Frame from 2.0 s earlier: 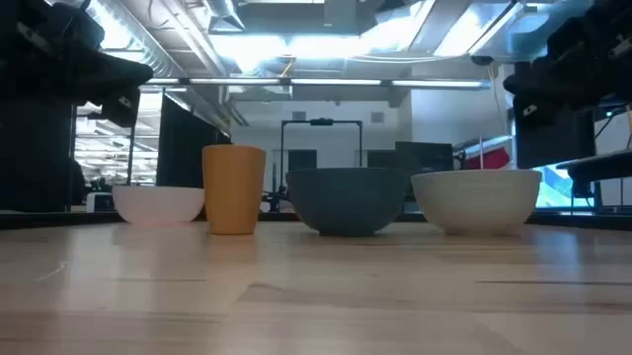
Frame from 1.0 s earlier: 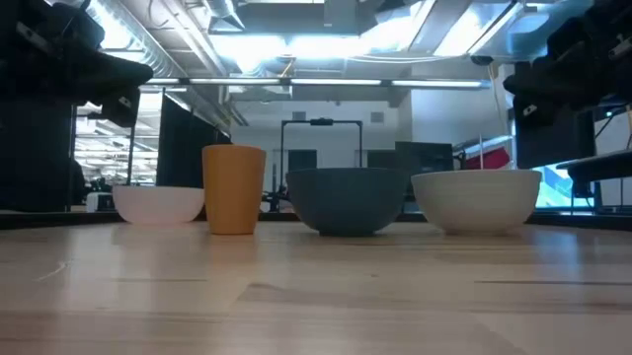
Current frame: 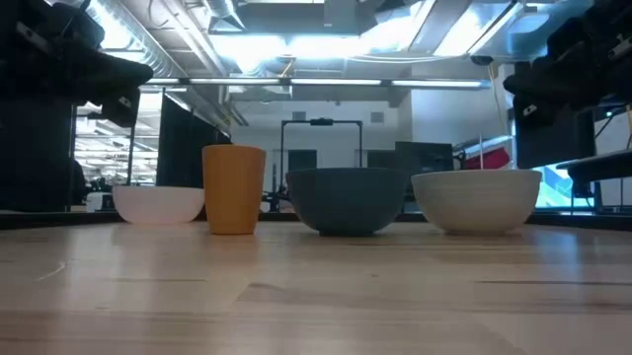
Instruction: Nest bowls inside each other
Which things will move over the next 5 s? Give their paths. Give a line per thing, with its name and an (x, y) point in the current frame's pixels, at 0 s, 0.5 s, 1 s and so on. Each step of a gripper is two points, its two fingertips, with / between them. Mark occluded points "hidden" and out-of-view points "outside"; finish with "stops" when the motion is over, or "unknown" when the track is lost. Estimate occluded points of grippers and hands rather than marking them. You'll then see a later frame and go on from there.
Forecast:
dark blue-gray bowl: (348, 201) (348, 201) (348, 201) (348, 201) (348, 201) (348, 201) (348, 201) (348, 201) (350, 176) (397, 93) (445, 125)
robot's left gripper: (156, 79)/(156, 79) (157, 80)/(157, 80) (161, 85)/(161, 84) (188, 59)/(181, 44) (271, 41)/(273, 22) (309, 80)/(315, 66) (321, 150)/(327, 143) (326, 184)/(331, 181) (339, 194)/(339, 194) (387, 112)/(387, 112) (426, 134)/(426, 134)
robot's right gripper: (507, 83)/(507, 83) (507, 83)/(507, 83) (507, 83)/(507, 83) (507, 83)/(507, 83) (507, 83)/(507, 83) (507, 83)/(506, 83) (505, 84)/(505, 84) (503, 86)/(503, 86) (502, 88)/(502, 88) (501, 76)/(501, 76) (503, 30)/(503, 30)

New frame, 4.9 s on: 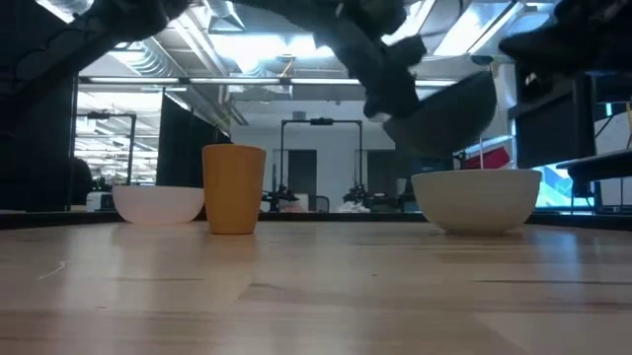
dark blue-gray bowl: (442, 118) (454, 151) (466, 183) (466, 183) (466, 183) (466, 183) (466, 183) (466, 183) (466, 183) (466, 183) (474, 185)
magenta bowl: hidden hidden hidden hidden hidden hidden hidden hidden (478, 151) (472, 134) (476, 136)
robot's left gripper: (419, 129)/(419, 129) (450, 143)/(451, 143) (441, 161)/(445, 158) (416, 68)/(420, 59) (308, 0)/outside outside outside outside stops
robot's right gripper: (502, 39)/(502, 39) (507, 8)/(507, 8) (507, 8)/(507, 8) (484, 63)/(484, 63) (469, 126)/(471, 125) (492, 167)/(495, 165) (488, 187)/(488, 183) (487, 204)/(486, 200) (481, 172)/(481, 172) (474, 102)/(474, 102) (484, 142)/(484, 142)

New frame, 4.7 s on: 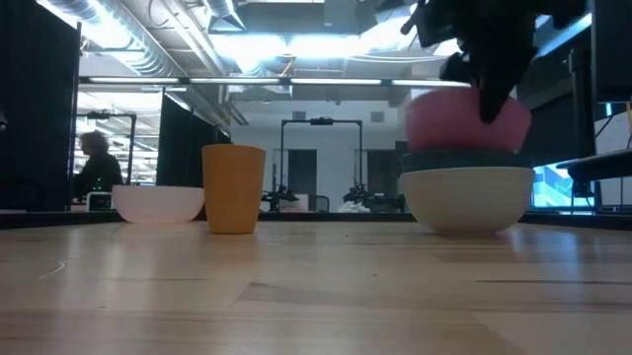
dark blue-gray bowl: (466, 183) (480, 186) (494, 189) stops
white ribbed bowl: (467, 200) (480, 201) (493, 202) stops
magenta bowl: (468, 124) (482, 143) (496, 163) (494, 158) (493, 164) stops
robot's right gripper: (476, 116)/(475, 116) (496, 155)/(496, 155) (520, 153)/(515, 154) (515, 127)/(499, 132) (570, 25)/(542, 48) outside outside outside outside outside (501, 111)/(501, 111)

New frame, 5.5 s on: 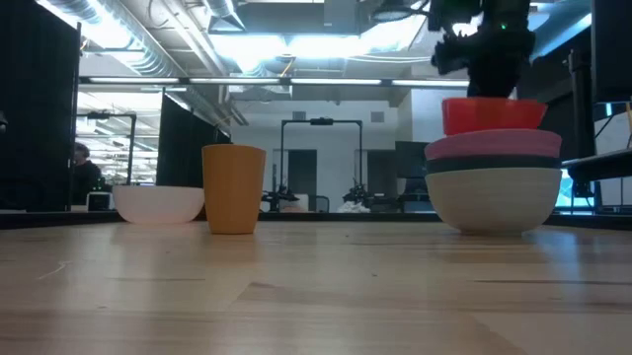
red translucent bowl: (493, 123) (492, 150) hidden hidden hidden hidden hidden hidden hidden hidden hidden
red cup: hidden hidden hidden hidden hidden hidden hidden hidden (148, 51) (227, 88) (234, 99)
robot's left gripper: outside outside outside outside outside outside outside outside (189, 66)/(189, 66) (230, 91)/(230, 91) (243, 113)/(243, 113)
robot's right gripper: (482, 129)/(482, 129) (482, 143)/(481, 145) (469, 131)/(467, 135) (454, 109)/(451, 116) (453, 105)/(448, 111) (452, 105)/(447, 111) (453, 105)/(448, 111) (453, 105)/(447, 111) (449, 102)/(444, 109) stops

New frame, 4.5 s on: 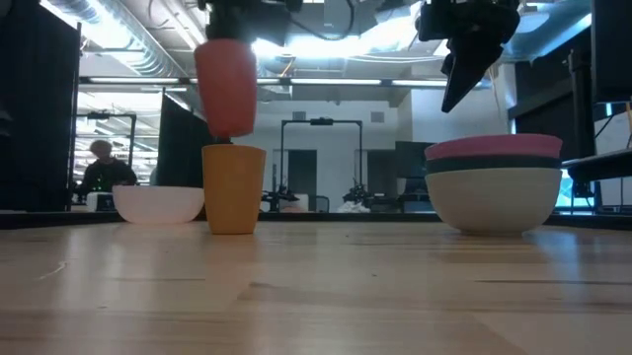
red cup: (227, 88) (234, 99) (239, 115) (233, 150) (231, 164) stops
pale pink bowl: (158, 204) (158, 204) (158, 204) (158, 204) (158, 204) (158, 204) (158, 204) (162, 202) (221, 177) (300, 156) (335, 173)
robot's left gripper: (230, 91)/(230, 91) (243, 113)/(243, 113) (242, 115)/(242, 114) (231, 113)/(229, 112) (188, 146)/(191, 146) (171, 182)/(174, 182) (177, 190)/(180, 191) (177, 206)/(179, 206) (232, 179)/(232, 179) (308, 153)/(308, 153) (332, 166)/(332, 166)
robot's right gripper: (448, 103)/(444, 109) (448, 103)/(445, 110) (448, 103)/(445, 110) (448, 103)/(445, 110) (444, 101)/(442, 109) (443, 101)/(441, 108) (443, 101)/(441, 108) (444, 101)/(442, 108) (446, 95)/(446, 102) (451, 69)/(456, 78) (472, 59)/(476, 67)

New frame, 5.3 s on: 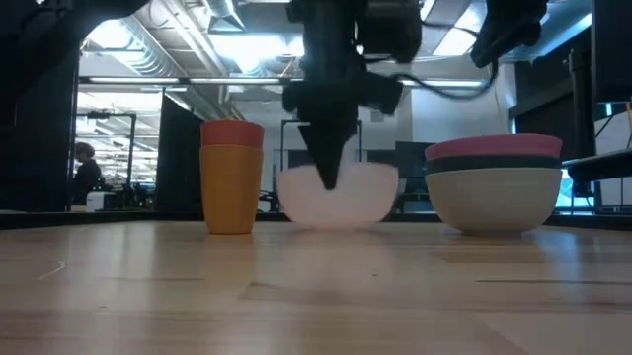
dark blue-gray bowl: (493, 187) (493, 187) (493, 187) (493, 187) (493, 187) (493, 187) (493, 187) (481, 157) (409, 126) (351, 137) (343, 178)
white ribbed bowl: (493, 201) (493, 201) (493, 201) (493, 201) (493, 201) (493, 201) (493, 201) (479, 172) (407, 143) (350, 154) (343, 196)
magenta bowl: (493, 168) (493, 168) (493, 168) (493, 168) (493, 168) (493, 168) (493, 168) (483, 135) (411, 107) (352, 120) (343, 162)
pale pink bowl: (338, 195) (349, 203) (350, 203) (350, 203) (350, 203) (350, 203) (350, 203) (346, 203) stops
robot's left gripper: (328, 192)/(328, 192) (336, 199)/(334, 199) (338, 120)/(334, 120) (305, 25)/(305, 21) outside outside stops
robot's right gripper: (473, 58)/(477, 67) (474, 58)/(477, 67) (468, 62)/(470, 70) (481, 88)/(482, 97) (487, 125)/(488, 129) (494, 149)/(496, 153) (500, 176)/(502, 178) (489, 170)/(489, 170) (405, 118)/(405, 118) (356, 140)/(356, 140) (349, 168)/(350, 169)

